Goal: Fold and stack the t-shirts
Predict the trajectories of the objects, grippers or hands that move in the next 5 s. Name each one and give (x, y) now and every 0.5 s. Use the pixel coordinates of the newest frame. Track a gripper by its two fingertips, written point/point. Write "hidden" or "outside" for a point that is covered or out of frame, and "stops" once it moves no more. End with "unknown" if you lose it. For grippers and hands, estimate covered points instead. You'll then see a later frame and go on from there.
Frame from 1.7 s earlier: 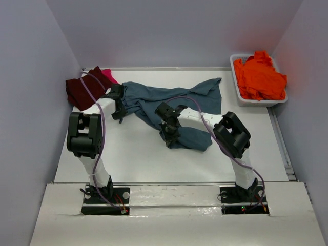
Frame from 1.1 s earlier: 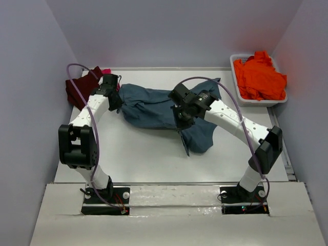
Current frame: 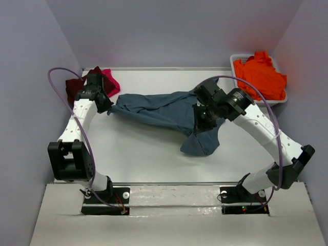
blue-grey t-shirt: (176, 116) (177, 128) (177, 140) (178, 145) stops
robot's left gripper: (108, 109)/(108, 109) (109, 119)/(109, 119) (104, 129)/(116, 122) (109, 125)/(120, 119) (128, 128)/(136, 124) (142, 135)/(151, 132) (133, 134)/(142, 133) (129, 132)/(139, 132) (133, 132)/(142, 133) (136, 135)/(146, 137) (140, 135)/(144, 137)
robot's right gripper: (195, 132)/(195, 132) (202, 161)/(202, 161) (199, 170)/(207, 172) (191, 152)/(202, 155) (188, 126)/(192, 128) (183, 129)/(185, 130) stops

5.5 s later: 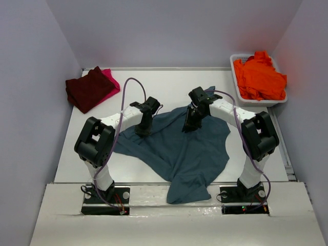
robot's left gripper: (142, 136)/(143, 136) (140, 132)/(140, 132) (139, 112)/(139, 112) (139, 102)/(139, 102) (129, 91)/(129, 91) (126, 93)/(130, 93) (118, 94)/(128, 93) (125, 107)/(135, 105) (130, 104)/(139, 102) (129, 107)/(138, 104) (129, 104)/(136, 102)
robot's right gripper: (183, 131)/(185, 132) (183, 131)/(185, 132) (183, 133)/(185, 133) (185, 136)/(187, 136) (190, 144)/(192, 144) (192, 147)/(194, 147) stops

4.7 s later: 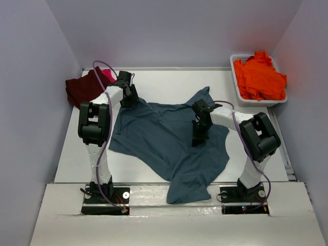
robot's left gripper: (129, 106)/(137, 103) (129, 104)/(135, 102) (131, 104)/(132, 103) (131, 104)/(131, 104) (130, 107)/(132, 106) (128, 107)/(133, 106) (130, 106)/(134, 105) (131, 103)/(134, 102) (132, 104)/(134, 103) (132, 100)/(132, 100) (126, 98)/(126, 98)

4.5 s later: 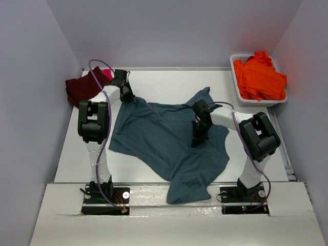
robot's left gripper: (132, 100)/(132, 100) (126, 98)/(126, 98) (117, 96)/(117, 96) (116, 92)/(118, 91) (109, 95)/(121, 90) (114, 86)/(128, 82) (129, 121)/(144, 119) (126, 128)/(141, 128) (123, 134)/(137, 136) (130, 141)/(144, 143) (136, 152)/(150, 154)
robot's right gripper: (193, 146)/(194, 146) (193, 146)/(194, 146) (192, 146)/(193, 146) (189, 140)/(190, 141) (185, 126)/(186, 126) (189, 133)/(191, 133) (193, 135)/(195, 136) (194, 144)/(196, 144) (194, 149)/(196, 150) (198, 155)/(199, 156) (203, 159)/(205, 160)

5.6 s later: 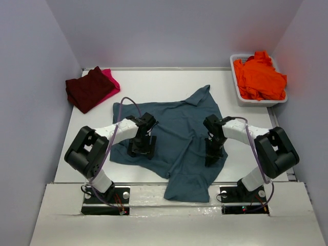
robot's left gripper: (136, 158)/(150, 159) (137, 157)/(152, 158) (140, 152)/(154, 153) (147, 139)/(161, 141) (142, 133)/(156, 132) (143, 134)/(156, 132) (142, 143)/(155, 140) (139, 147)/(153, 144) (143, 115)/(157, 112) (141, 116)/(154, 113) (140, 116)/(154, 114)
robot's right gripper: (206, 166)/(207, 166) (212, 168)/(216, 169) (217, 163)/(224, 166) (198, 145)/(206, 146) (191, 136)/(198, 137) (192, 138)/(199, 140) (201, 146)/(209, 148) (205, 148)/(213, 150) (196, 113)/(203, 115) (201, 101)/(207, 103) (200, 104)/(206, 107)

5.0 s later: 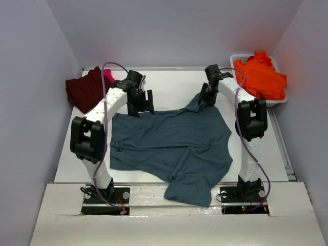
robot's left gripper: (140, 116)/(154, 114) (140, 117)/(154, 114) (139, 117)/(153, 114) (139, 117)/(153, 115) (139, 118)/(153, 115) (139, 118)/(153, 115) (139, 118)/(152, 116) (139, 120)/(152, 117) (136, 125)/(150, 122) (126, 122)/(139, 117) (120, 123)/(132, 117)
robot's right gripper: (200, 105)/(206, 107) (198, 106)/(204, 108) (196, 107)/(202, 109) (197, 107)/(197, 107) (194, 97)/(194, 97) (184, 93)/(184, 93) (177, 95)/(179, 96) (180, 91)/(185, 93) (189, 97)/(195, 99) (192, 105)/(197, 106) (190, 105)/(196, 107)

